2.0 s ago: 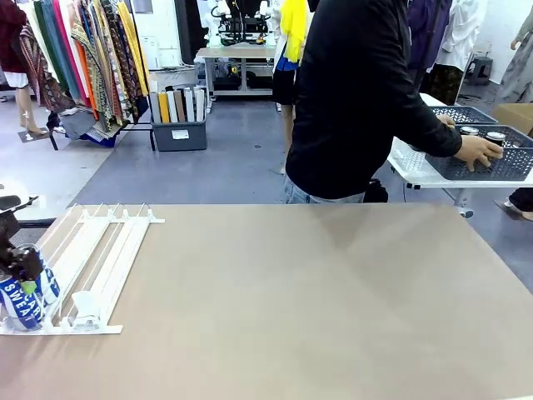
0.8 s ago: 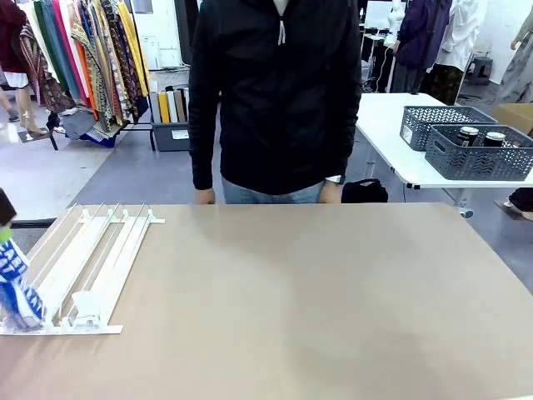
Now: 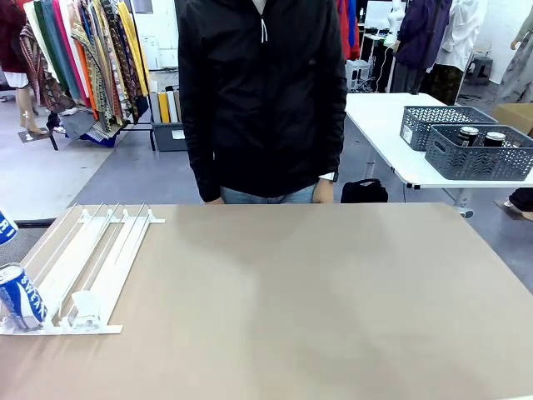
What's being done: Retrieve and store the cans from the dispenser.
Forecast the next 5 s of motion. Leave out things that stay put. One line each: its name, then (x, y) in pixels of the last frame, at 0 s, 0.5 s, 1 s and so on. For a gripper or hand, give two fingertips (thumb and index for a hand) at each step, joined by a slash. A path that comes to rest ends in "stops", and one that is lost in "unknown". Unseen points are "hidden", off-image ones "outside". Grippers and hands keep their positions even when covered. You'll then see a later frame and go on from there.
blue Pocari Sweat can: (0, 217) (58, 213) (208, 227) (249, 239) (254, 251) (259, 258) stops
gray perforated plastic basket: (448, 128) (448, 128) (448, 128) (445, 126) (474, 100) (464, 152) (440, 224) (451, 249) (454, 253) stops
hand on the left: (223, 212)/(218, 222) (284, 207)/(279, 217) (386, 141)/(387, 149) (427, 116)/(433, 123) (444, 96)/(451, 104) (404, 129)/(408, 143) (376, 175)/(378, 194) (386, 193)/(386, 213) (293, 204)/(290, 219) (221, 210)/(216, 221) (221, 210)/(216, 221)
hand on the right: (315, 202)/(321, 212) (334, 185)/(337, 194) (380, 124)/(387, 121) outside outside (439, 123)/(456, 119) (435, 180)/(454, 178) (452, 204)/(472, 203) (384, 203)/(396, 208) (329, 200)/(335, 210) (327, 201)/(332, 210)
robot's left gripper: outside (44, 209)/(16, 204) (239, 227)/(218, 219) (261, 240)/(242, 231) (268, 257)/(249, 249) (270, 259)/(249, 249) (278, 218)/(246, 207) (190, 158)/(167, 165) outside outside outside

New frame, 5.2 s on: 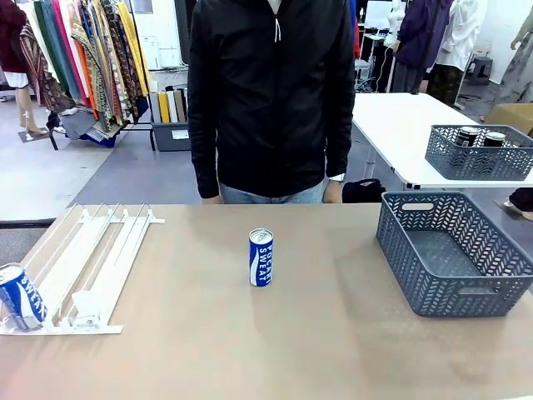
blue Pocari Sweat can: (261, 258) (261, 258) (261, 258) (326, 246) (390, 234) (442, 225) stops
hand on the left: (222, 210)/(217, 221) (260, 198)/(255, 205) (282, 213)/(275, 224) (342, 212)/(341, 223) (402, 211)/(407, 222) (448, 207)/(460, 215) (382, 191)/(392, 194) (265, 191)/(262, 200) (219, 208)/(214, 219) (215, 211)/(210, 221) (212, 213)/(206, 223)
hand on the right: (326, 202)/(331, 211) (334, 203)/(340, 212) (361, 205)/(367, 214) outside outside outside (362, 204)/(366, 213) (334, 206)/(339, 215) (317, 204)/(322, 213) stops
robot's left gripper: outside outside outside outside (3, 271)/outside (16, 272)/outside (27, 280)/outside (28, 293)/outside (31, 296)/outside (32, 296)/outside (29, 297)/(3, 293)

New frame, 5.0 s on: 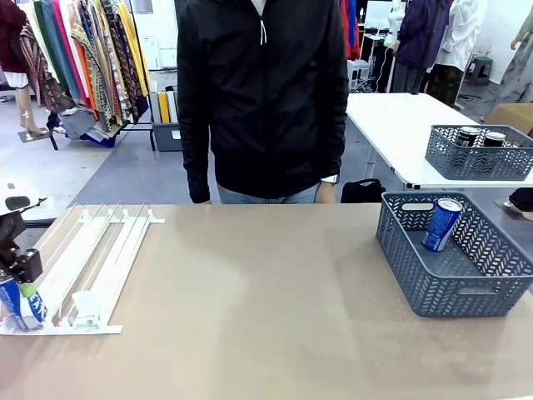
blue Pocari Sweat can: (19, 298) (9, 285) (0, 226) (0, 205) (30, 211) (183, 222) (235, 243) (258, 262) (269, 269) (271, 270) (280, 268)
hand on the left: (212, 213)/(206, 223) outside (251, 212)/(245, 222) (266, 211)/(260, 221) (263, 209)/(257, 220) outside outside outside outside outside outside
hand on the right: (317, 203)/(322, 212) (322, 203)/(328, 211) (345, 205)/(350, 214) (361, 209)/(366, 219) (358, 210)/(364, 220) (347, 209)/(353, 218) (342, 208)/(348, 217) stops
robot's left gripper: (29, 297)/(3, 293) (15, 284)/outside outside outside (19, 196)/outside (203, 217)/(184, 208) (249, 249)/(233, 237) (268, 270)/(252, 258) (274, 276)/(259, 262) (281, 252)/(255, 230) (233, 181)/(206, 172)

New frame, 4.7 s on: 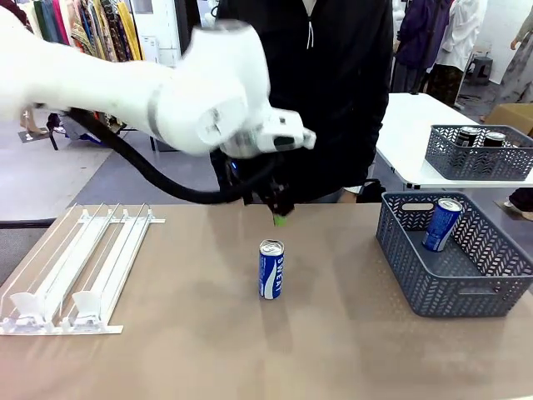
blue Pocari Sweat can: (442, 225) (442, 225) (442, 225) (442, 225) (442, 225) (442, 225) (442, 225) (442, 225) (442, 225) (469, 158) (460, 101)
blue Pocari Sweat can: (271, 270) (285, 267) (300, 264) (365, 252) (427, 241) (427, 241) (427, 241) (427, 241) (427, 241) (471, 169) (476, 107)
gray perforated plastic basket: (454, 253) (454, 253) (454, 253) (454, 253) (454, 253) (454, 253) (454, 253) (454, 253) (454, 253) (479, 175) (477, 109)
hand on the left: outside outside (304, 234)/(316, 245) (371, 222)/(384, 229) (404, 205)/(415, 208) (261, 189)/(257, 197) (229, 209)/(224, 219) (283, 197)/(280, 209) (378, 192)/(380, 216) (444, 144)/(451, 163) (466, 95)/(475, 105)
hand on the right: (338, 208)/(344, 217) (341, 206)/(347, 215) (343, 204)/(349, 213) (345, 204)/(351, 212) (341, 204)/(348, 213) (321, 206)/(327, 215) (317, 205)/(323, 214) (354, 197)/(362, 205) (454, 191)/(469, 193) (471, 138)/(486, 136) (443, 83)/(456, 82)
robot's left gripper: (277, 224)/(249, 204) (155, 172)/(136, 173) outside outside outside stops

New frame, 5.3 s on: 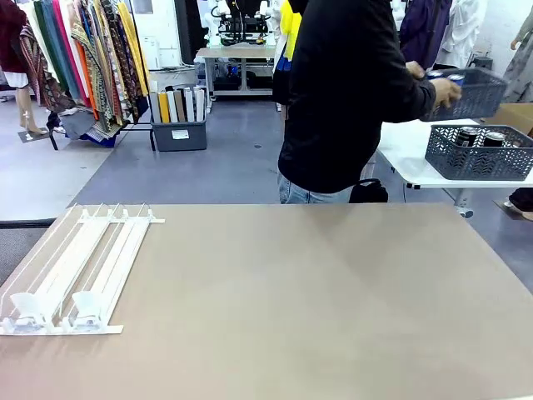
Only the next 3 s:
blue Pocari Sweat can: (433, 88) hidden (426, 122) stops
blue Pocari Sweat can: (451, 93) hidden (438, 123) stops
gray perforated plastic basket: (457, 94) (440, 127) (451, 129) stops
hand on the left: (454, 85)/(461, 93) (434, 115)/(442, 122) (411, 119)/(412, 127) (295, 185)/(291, 195) (202, 210)/(197, 221) outside outside
hand on the right: (414, 76)/(424, 74) outside (403, 108)/(416, 105) (364, 174)/(372, 179) (298, 204)/(303, 213) (321, 206)/(326, 215) (322, 199)/(327, 206)

